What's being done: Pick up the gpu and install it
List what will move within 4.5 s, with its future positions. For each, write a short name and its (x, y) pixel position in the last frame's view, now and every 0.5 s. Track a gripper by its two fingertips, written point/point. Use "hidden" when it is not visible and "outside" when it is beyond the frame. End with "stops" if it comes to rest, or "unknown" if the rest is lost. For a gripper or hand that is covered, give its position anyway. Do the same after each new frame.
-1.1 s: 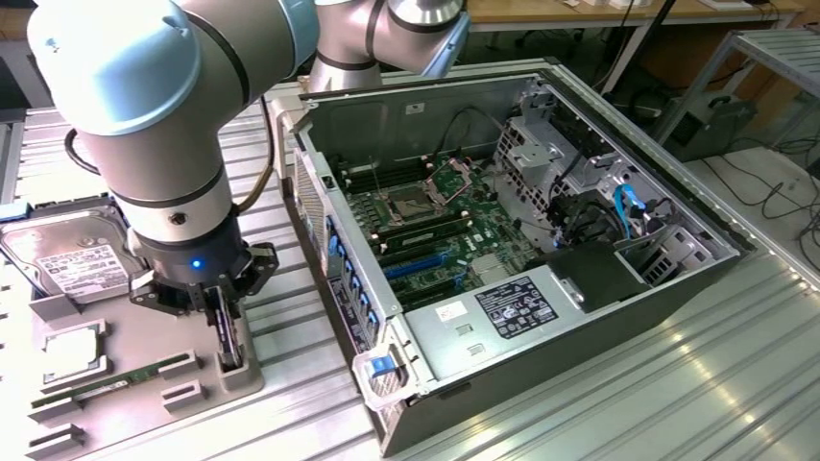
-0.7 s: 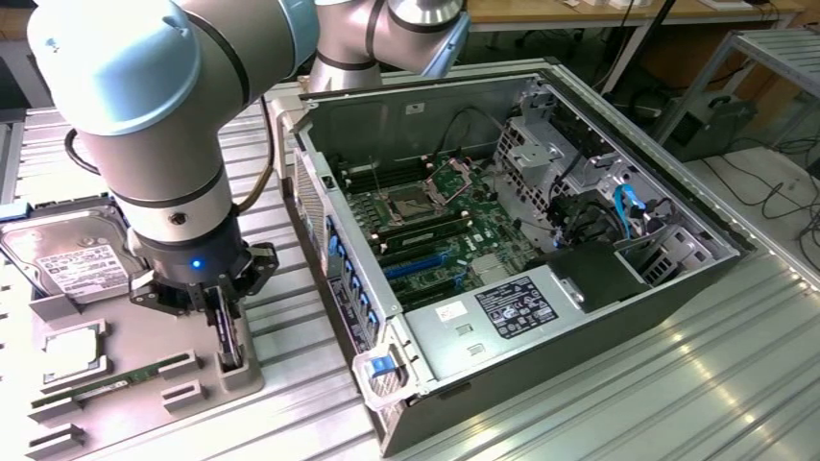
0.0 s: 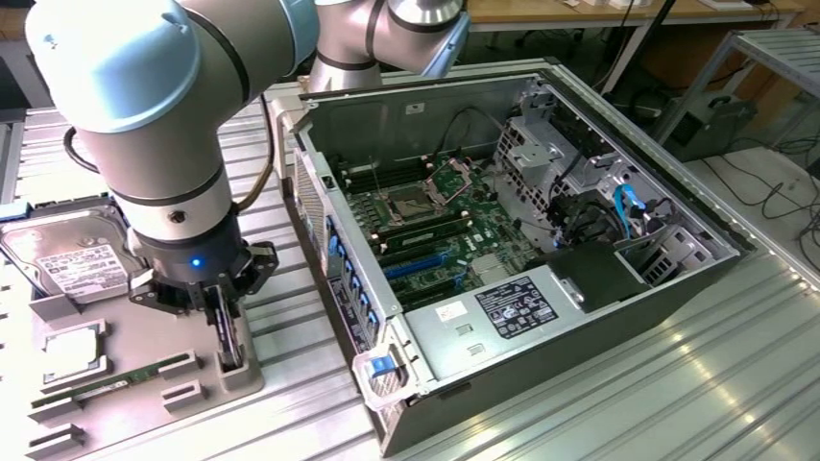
graphics card: (224, 323) (223, 320) (223, 319) (222, 317) (221, 316) (220, 314) (217, 309) (216, 304) (214, 300) (212, 296)
gripper: (233, 313)/(216, 318) (232, 309)/(215, 314) (231, 307)/(214, 312) (231, 306)/(213, 310) (230, 304)/(213, 309) (229, 302)/(212, 306) (228, 296)/(210, 301) (226, 292)/(208, 297) (225, 287)/(206, 292) (223, 283)/(204, 288)

